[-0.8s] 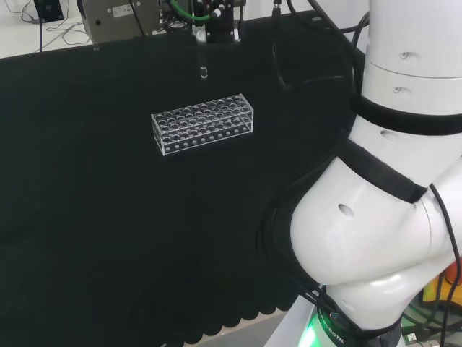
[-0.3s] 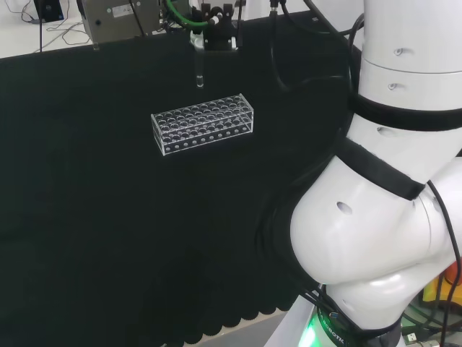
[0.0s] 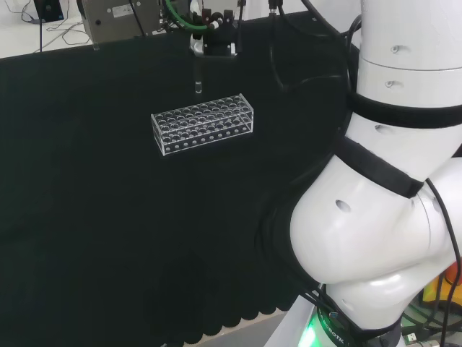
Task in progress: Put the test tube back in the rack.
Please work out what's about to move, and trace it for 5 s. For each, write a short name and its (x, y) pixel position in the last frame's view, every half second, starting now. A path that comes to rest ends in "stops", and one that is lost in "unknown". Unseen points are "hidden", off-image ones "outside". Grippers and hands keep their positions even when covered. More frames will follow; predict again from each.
clear glass test tube: (197, 68) (196, 75) (195, 80) (194, 85) (195, 87) (194, 91) (194, 96) (194, 101) (195, 105) stops
robot's hand: (203, 49) (203, 57) (201, 62) (200, 68) (201, 70) (202, 72) (199, 83) (198, 88) (199, 97) stops

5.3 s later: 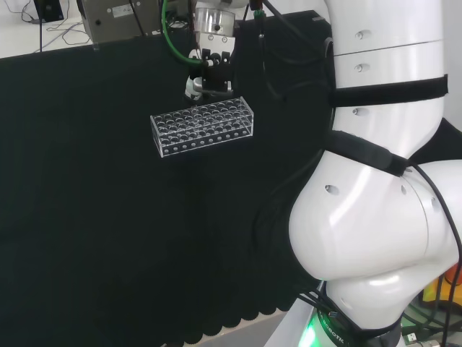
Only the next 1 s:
robot's hand: (196, 96) (190, 78) (188, 43)

